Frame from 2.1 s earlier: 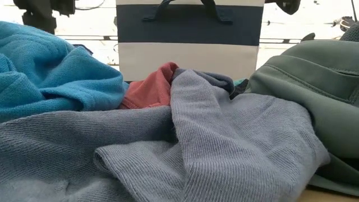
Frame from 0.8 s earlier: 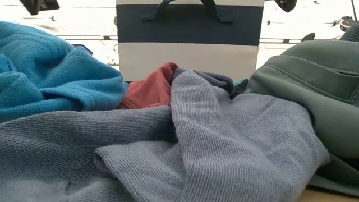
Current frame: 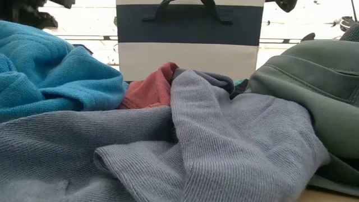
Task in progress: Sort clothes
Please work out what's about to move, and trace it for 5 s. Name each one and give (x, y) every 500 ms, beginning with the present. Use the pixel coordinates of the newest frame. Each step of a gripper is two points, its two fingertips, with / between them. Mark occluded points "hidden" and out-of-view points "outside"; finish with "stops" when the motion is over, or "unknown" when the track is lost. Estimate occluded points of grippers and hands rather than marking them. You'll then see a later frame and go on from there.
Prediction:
dark brown garment: hidden hidden hidden (95, 17) (54, 31) (38, 22) (33, 11) (85, 8) (96, 13) hidden hidden
blue fleece garment: (50, 79) (50, 79) (50, 77) (65, 65) (97, 61) (106, 61) (97, 62) (78, 64) (60, 75) (55, 81) (55, 81)
red garment: (154, 93) (154, 93) (154, 93) (165, 94) (170, 95) (171, 95) (169, 95) (167, 94) (162, 95) stops
left gripper: (25, 53)/(6, 48) (42, 62)/(28, 62) (53, 59)/(45, 59) outside outside outside outside outside outside outside outside

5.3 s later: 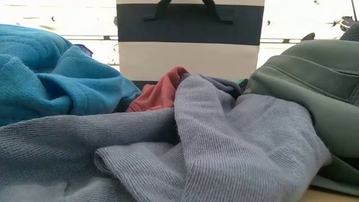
dark brown garment: hidden hidden (290, 6) (318, 15) (342, 30) (338, 33) (333, 37) (328, 38) (323, 39) (320, 40) (320, 40)

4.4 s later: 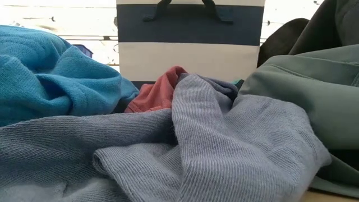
left gripper: outside outside (119, 2)/(115, 0) (119, 7)/(113, 0) (115, 14)/(109, 1) (113, 15)/(107, 1) (113, 16)/(108, 1) (113, 15)/(108, 1) (113, 13)/(106, 0) outside outside
right gripper: outside outside (230, 4)/(233, 0) (205, 42)/(198, 30) (184, 74)/(196, 74) (192, 81)/(217, 89) (212, 84)/(229, 89) (228, 85)/(238, 87) (230, 77)/(238, 79) outside outside

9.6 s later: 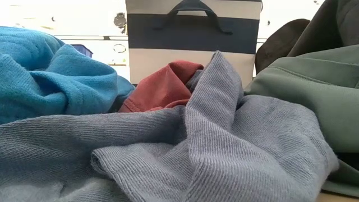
red garment: (163, 91) (163, 91) (163, 91) (163, 91) (163, 91) (163, 91) (163, 91) (162, 91) (158, 90) (157, 80) (159, 55)
right gripper: outside outside outside outside outside (176, 17)/(183, 15) (178, 56)/(183, 59) (173, 57)/(180, 60) (165, 59)/(171, 64) (160, 59)/(166, 66) outside

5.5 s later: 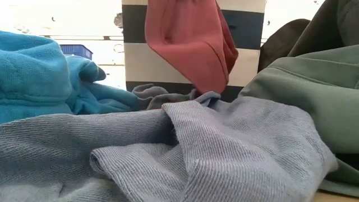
red garment: (192, 35) (170, 20) (253, 33) (288, 41) (276, 44) (252, 48) (225, 52) (216, 51) (212, 47) (199, 34) hidden
left gripper: outside outside (140, 28)/(137, 14) (149, 39)/(147, 26) outside outside outside outside outside outside outside

